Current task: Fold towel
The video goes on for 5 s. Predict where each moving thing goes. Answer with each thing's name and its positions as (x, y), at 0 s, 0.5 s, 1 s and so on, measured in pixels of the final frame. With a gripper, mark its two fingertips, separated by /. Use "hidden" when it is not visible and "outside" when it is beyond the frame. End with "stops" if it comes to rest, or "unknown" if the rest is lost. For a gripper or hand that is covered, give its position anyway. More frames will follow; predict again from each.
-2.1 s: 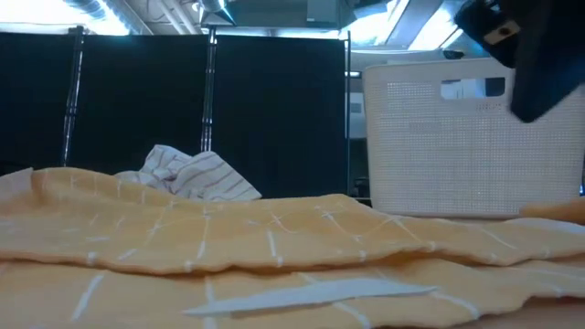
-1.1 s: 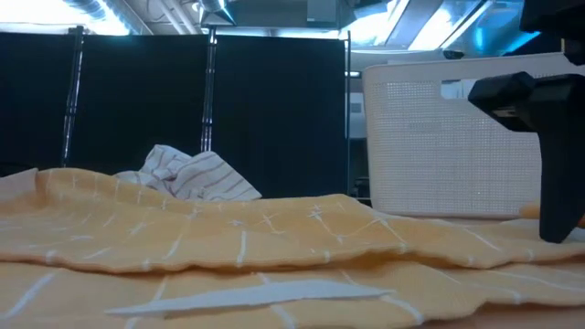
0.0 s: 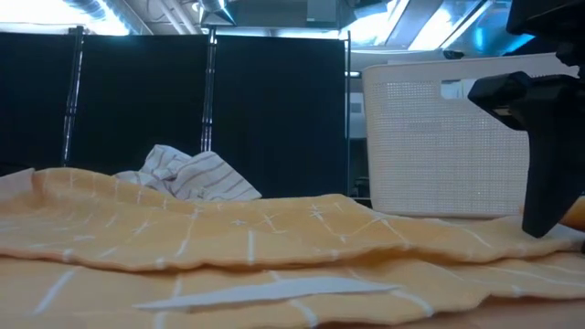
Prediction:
yellow checked towel: (268, 251) (263, 242) (264, 229) (265, 216) (271, 193) (278, 235) (282, 261) stops
left gripper: outside outside outside outside outside outside outside outside (35, 209)/(23, 212) (3, 186)/(0, 190) (0, 188)/(0, 192)
right gripper: (533, 236)/(583, 254) (525, 226)/(537, 235) (548, 189)/(557, 197) (572, 152)/(577, 159) (583, 147)/(583, 156) (583, 157)/(583, 168) (484, 158)/(507, 170) (443, 189)/(480, 199) (488, 234)/(521, 239) (453, 230)/(480, 240) (371, 218)/(379, 233)

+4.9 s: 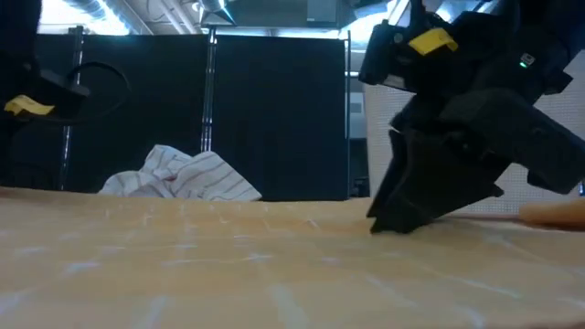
yellow checked towel: (283, 262) (283, 262) (283, 262) (283, 262) (283, 262) (282, 262) (272, 259) (269, 257) (267, 250) (265, 243) (263, 237)
left gripper: (0, 190)/(0, 194) (0, 178)/(0, 183) (0, 203)/(0, 210) (0, 155)/(0, 163) (0, 190)/(0, 199) (16, 197)/(4, 199) (64, 142)/(53, 144) (64, 143)/(53, 146) (60, 164)/(50, 169) (56, 185)/(46, 192) (52, 202)/(44, 210)
right gripper: (370, 218)/(378, 232) (374, 219)/(380, 234) (374, 219)/(380, 234) (372, 219)/(379, 234) (371, 219)/(378, 233) (371, 220)/(378, 234) (371, 220)/(378, 234) (371, 220)/(378, 235) (370, 217)/(378, 231) (368, 214)/(377, 226) (374, 202)/(389, 211)

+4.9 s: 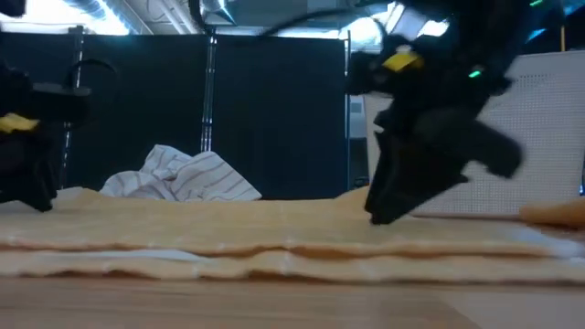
yellow checked towel: (263, 238) (263, 235) (263, 234) (263, 234) (263, 234) (263, 234) (265, 233) (267, 233) (267, 233) (254, 190) (233, 165)
right gripper: (367, 211)/(377, 223) (401, 164)/(438, 165) (411, 166)/(454, 170) (413, 192)/(451, 206) (426, 207)/(467, 226) (440, 222)/(482, 246) (457, 232)/(486, 251) (473, 239)/(487, 252) (473, 239)/(487, 252) (426, 80)/(434, 86) (390, 28)/(397, 34)

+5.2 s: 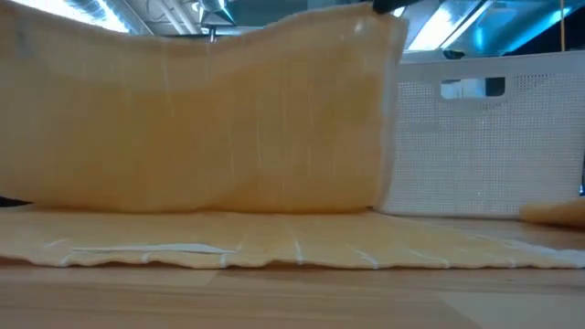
yellow checked towel: (224, 155) (238, 137) (270, 166) (267, 199) (279, 217) (256, 239) (255, 240) (258, 244) (277, 261) stops
right gripper: (376, 7)/(382, 13) (439, 0)/(450, 0) (505, 82)/(517, 91) (537, 157)/(553, 167) (543, 174)/(560, 186) (580, 201)/(583, 218) (517, 188)/(544, 201) (377, 191)/(419, 207) (470, 220)/(557, 241) (432, 74)/(482, 63) (413, 127)/(449, 122)

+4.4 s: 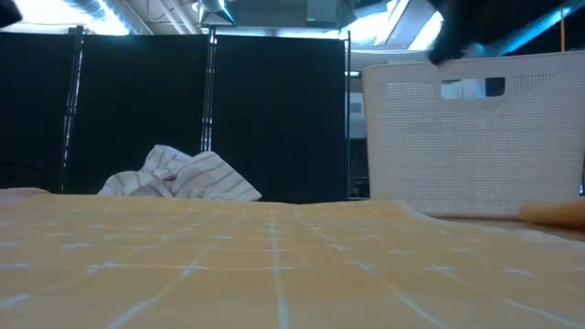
left gripper: outside outside (0, 181)/(0, 187) (0, 190)/(0, 197) (0, 205)/(0, 214) stops
right gripper: (436, 63)/(489, 51) (417, 116)/(455, 110) (398, 169)/(422, 168) (395, 193)/(413, 196) (402, 199)/(421, 202) (429, 215)/(457, 222) (443, 224)/(475, 233) (447, 227)/(482, 235) (450, 228)/(488, 234) (451, 225)/(495, 231) (450, 227)/(493, 236)

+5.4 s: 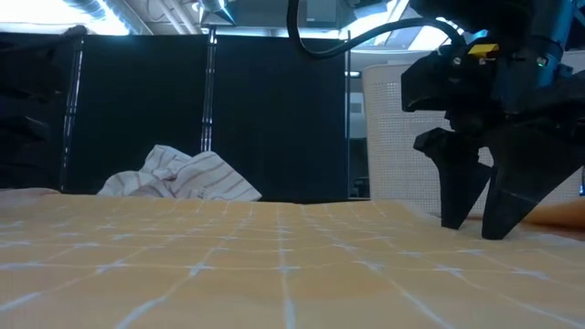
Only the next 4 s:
yellow checked towel: (283, 261) (283, 261) (281, 261) (279, 261) (280, 255) (272, 230) (247, 155) (227, 119) (222, 131)
left gripper: (0, 207)/(0, 217) (0, 201)/(0, 210) (0, 208)/(0, 218) (0, 210)/(0, 218) (0, 212)/(0, 218) (4, 187)/(3, 193) (22, 69)/(16, 76) (58, 47)/(52, 54) (80, 61)/(75, 68)
right gripper: (450, 228)/(492, 239) (450, 228)/(492, 239) (449, 228)/(492, 239) (453, 226)/(481, 237) (456, 226)/(465, 232) (439, 200)/(444, 206) (416, 81)/(421, 87) (404, 43)/(409, 49) (401, 61)/(406, 68)

